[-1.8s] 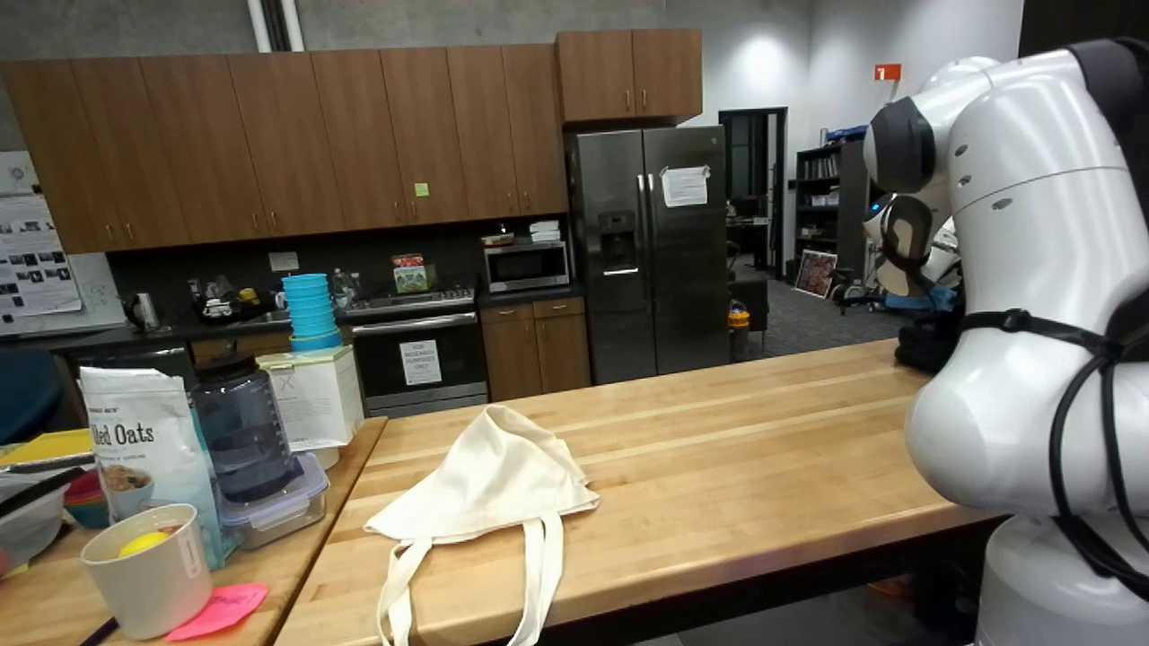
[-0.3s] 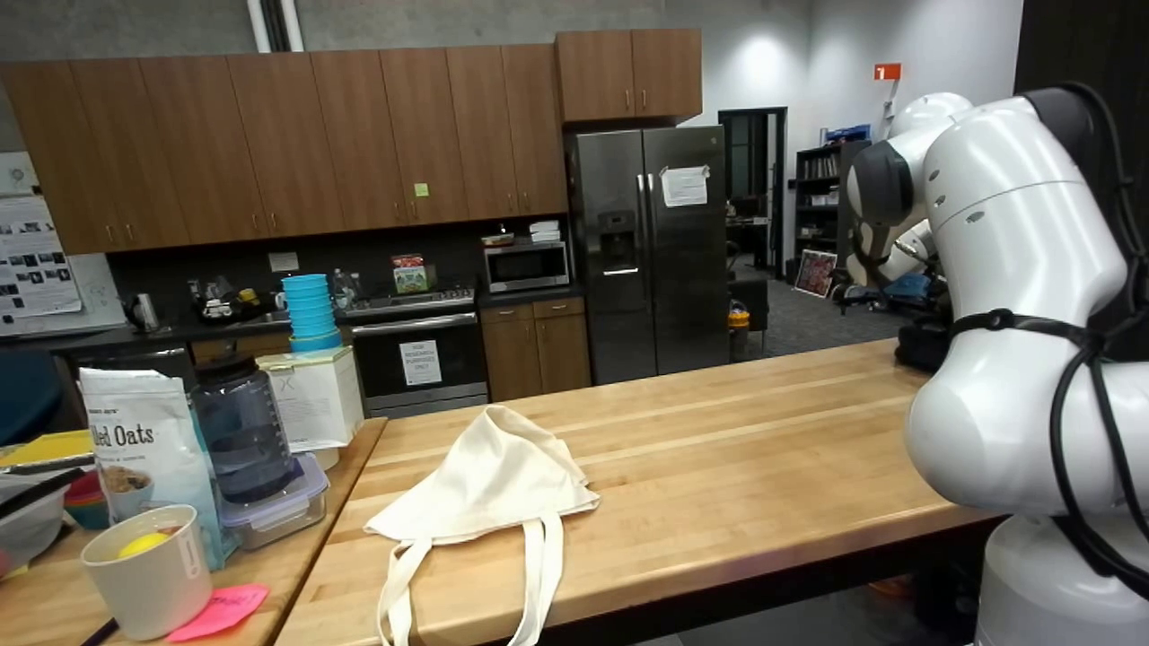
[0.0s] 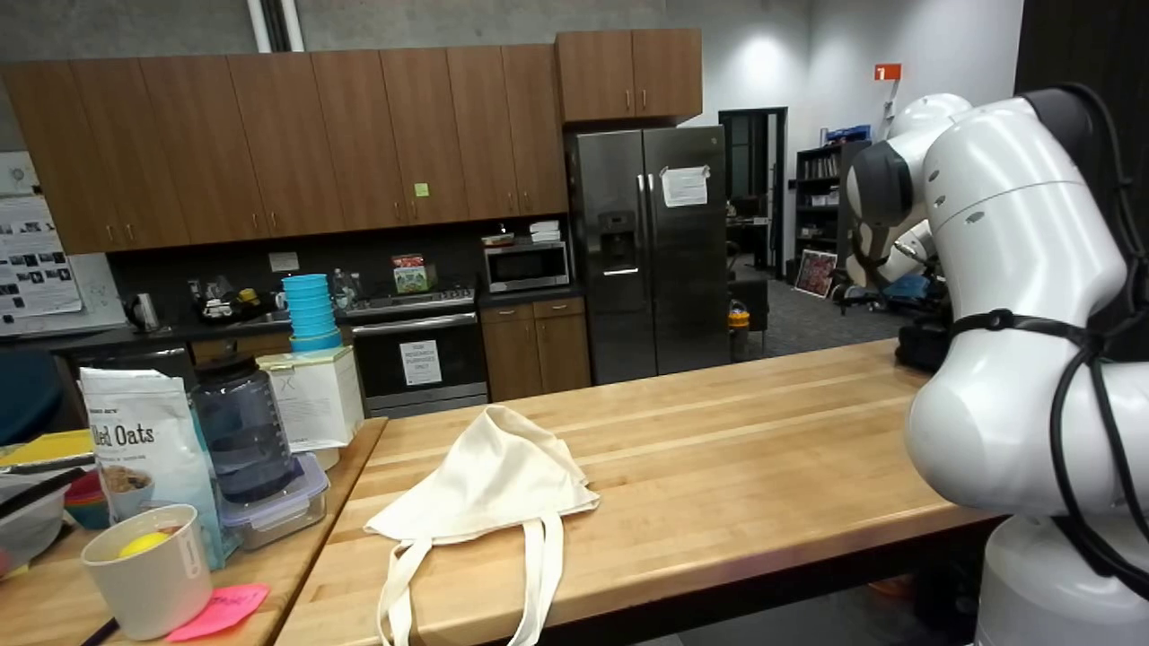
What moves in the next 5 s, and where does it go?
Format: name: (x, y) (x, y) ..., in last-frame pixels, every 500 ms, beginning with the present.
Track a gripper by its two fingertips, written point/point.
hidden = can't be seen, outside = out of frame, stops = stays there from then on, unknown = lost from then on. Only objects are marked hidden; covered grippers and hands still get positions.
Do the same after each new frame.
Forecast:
gripper: (940, 305)/(928, 304) (961, 298)/(933, 294) (961, 302)/(923, 295) (950, 324)/(913, 318) (955, 331)/(919, 330) (934, 348)/(914, 349) (908, 347)/(908, 347) (887, 338)/(887, 338) (895, 328)/(885, 327) (896, 333)/(872, 332) (910, 351)/(877, 354)

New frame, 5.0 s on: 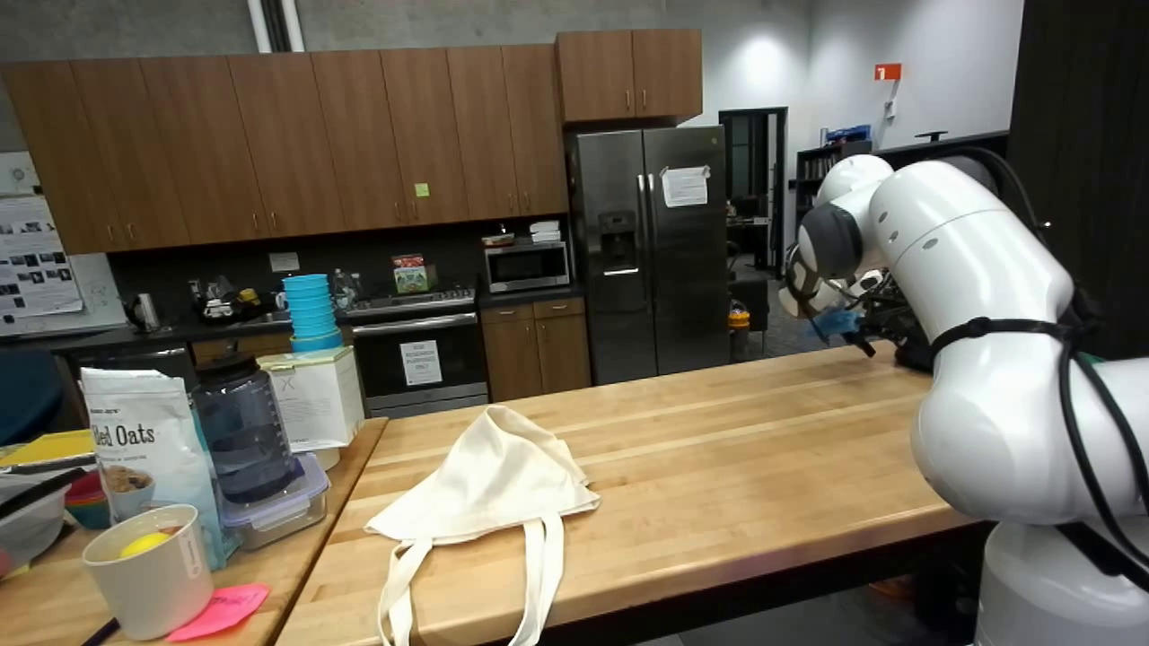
black and green garment: (996, 355) (996, 355) (996, 355) (996, 355) (993, 355) (971, 355) (950, 355) (935, 355) (888, 362) (852, 368) (847, 372)
gripper: (910, 351)/(877, 354) (930, 353)/(901, 353) (945, 352)/(919, 350) (938, 356)/(927, 356) (926, 354)/(921, 354) (886, 350)/(881, 350) (874, 354)/(868, 354) (868, 360)/(862, 360) (821, 370)/(815, 369) (781, 380)/(774, 380) (779, 380)/(772, 380)

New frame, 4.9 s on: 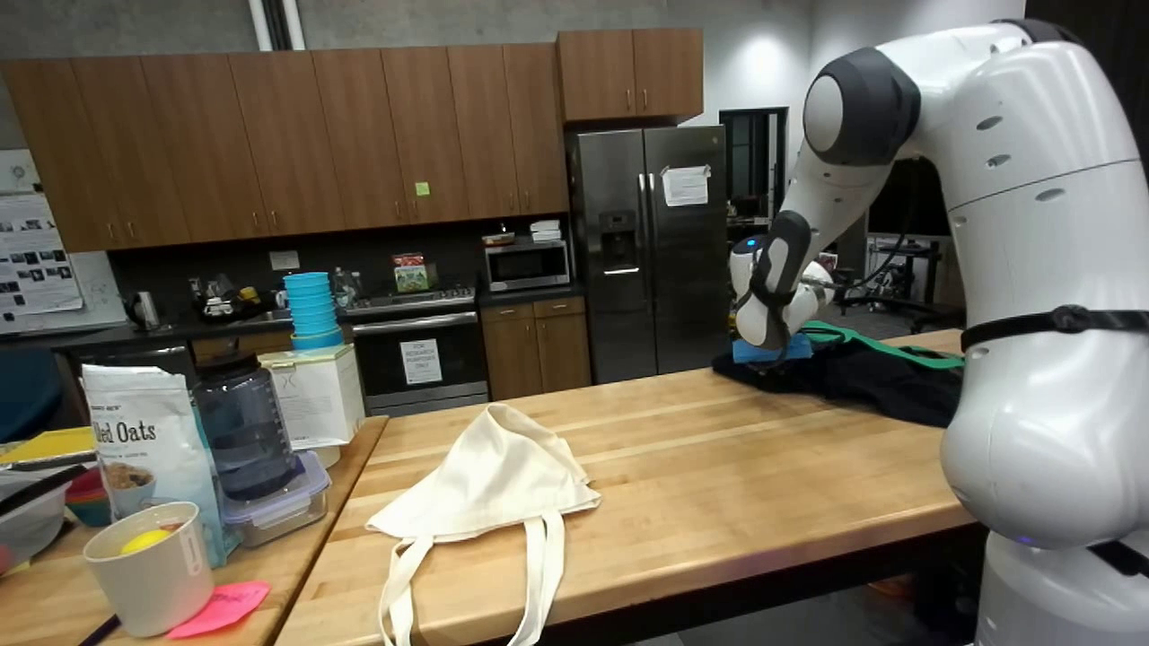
black and green garment: (847, 371) (844, 373) (824, 374) (801, 377) (793, 379) stops
gripper: (777, 381)/(770, 381) (783, 375)/(777, 377) (754, 377)/(748, 379) (720, 383)/(715, 386) (686, 380)/(680, 384) (662, 367)/(656, 371) (685, 340)/(668, 346) (730, 323)/(697, 330) (778, 281)/(731, 278) (797, 264)/(753, 249) (801, 244)/(766, 219)

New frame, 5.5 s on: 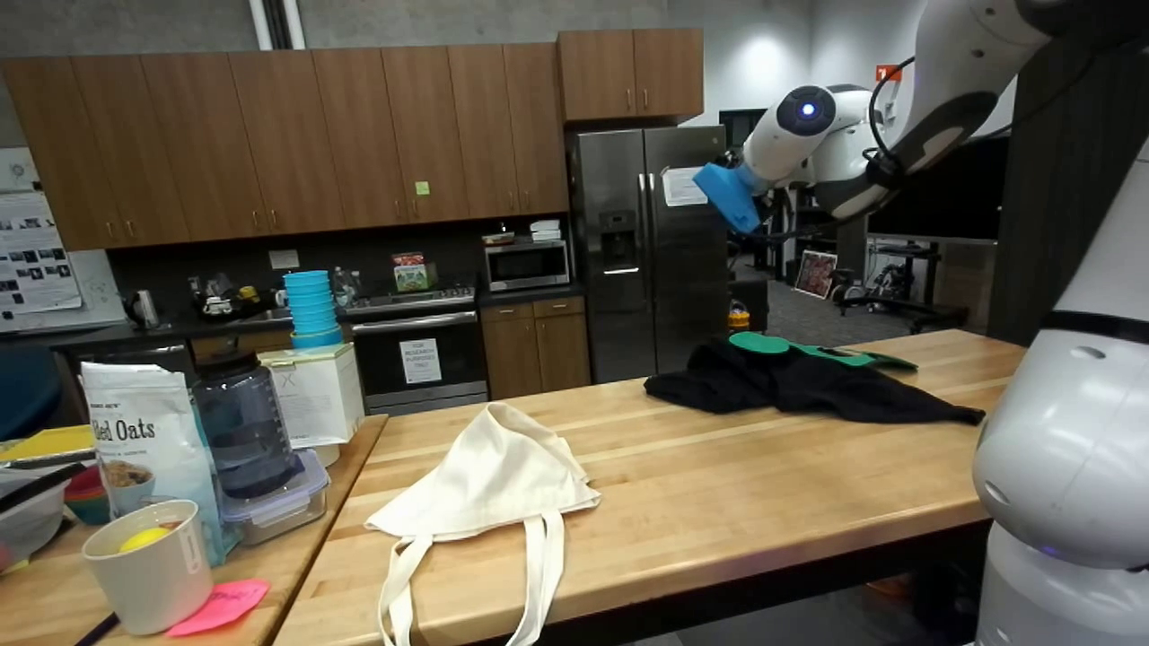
gripper: (746, 215)/(719, 183) (743, 238)/(714, 209) (728, 276)/(701, 246) (715, 316)/(693, 283) (717, 330)/(697, 297) (724, 345)/(705, 313) (724, 345)/(707, 314) (716, 334)/(708, 319) (715, 327)/(704, 306) (725, 333)/(708, 302) (729, 332)/(711, 300)

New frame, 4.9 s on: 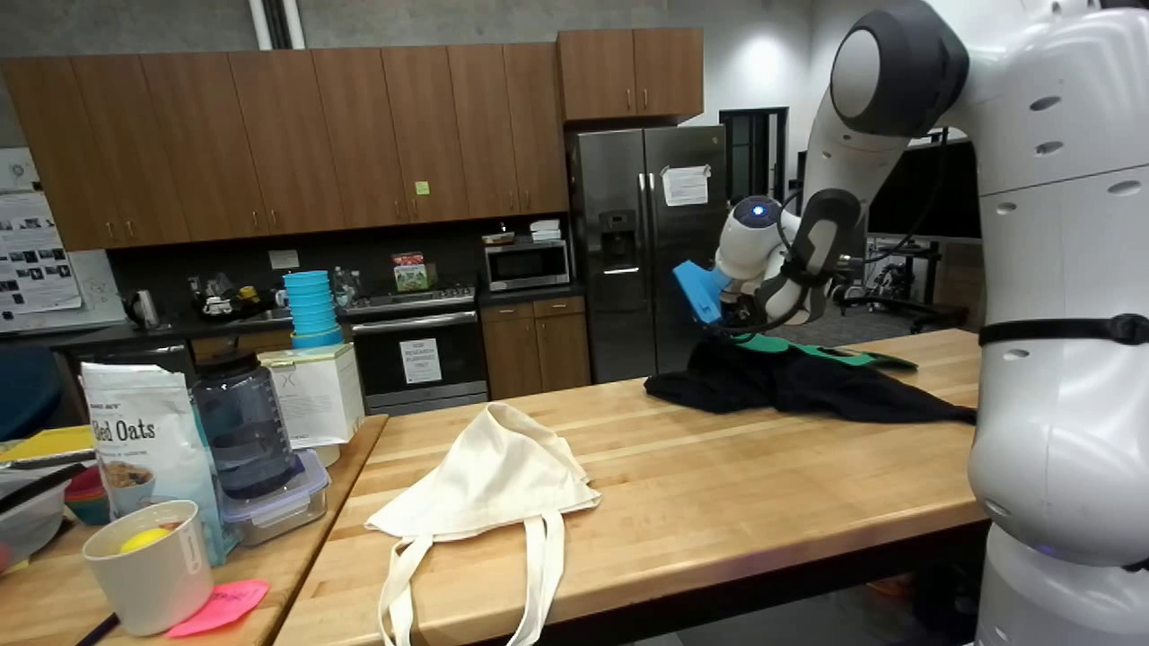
gripper: (728, 334)/(710, 302) (731, 320)/(715, 288) (728, 326)/(712, 295) (729, 326)/(713, 295) (736, 327)/(719, 295) (755, 342)/(740, 309) (730, 379)/(712, 344) (720, 381)/(701, 346) (723, 345)/(712, 311) (700, 338)/(688, 307) (695, 330)/(681, 302)

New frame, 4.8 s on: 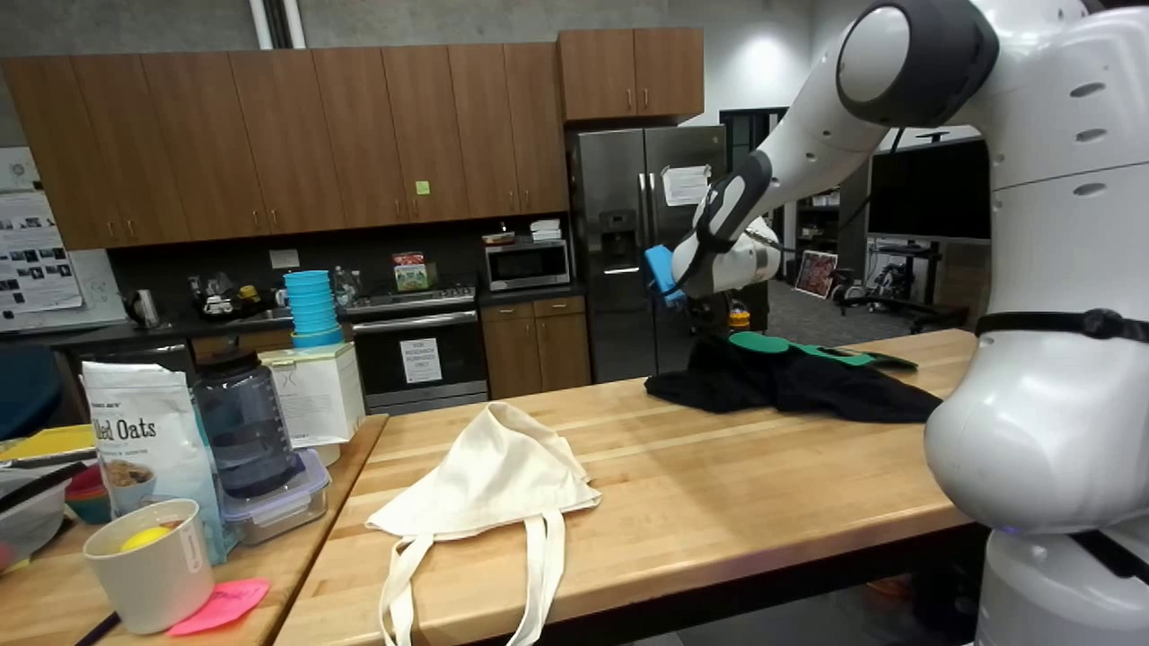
black and green garment: (790, 379) (790, 379) (790, 379) (790, 379) (790, 379) (790, 379) (790, 379) (790, 379) (794, 379) (785, 379) (755, 380)
gripper: (691, 335)/(678, 305) (708, 330)/(692, 304) (716, 337)/(698, 311) (708, 347)/(691, 321) (719, 367)/(704, 344) (717, 374)/(703, 354) (716, 376)/(702, 360) (692, 363)/(686, 356) (718, 376)/(717, 375) (707, 369)/(706, 368) (672, 366)/(671, 365)

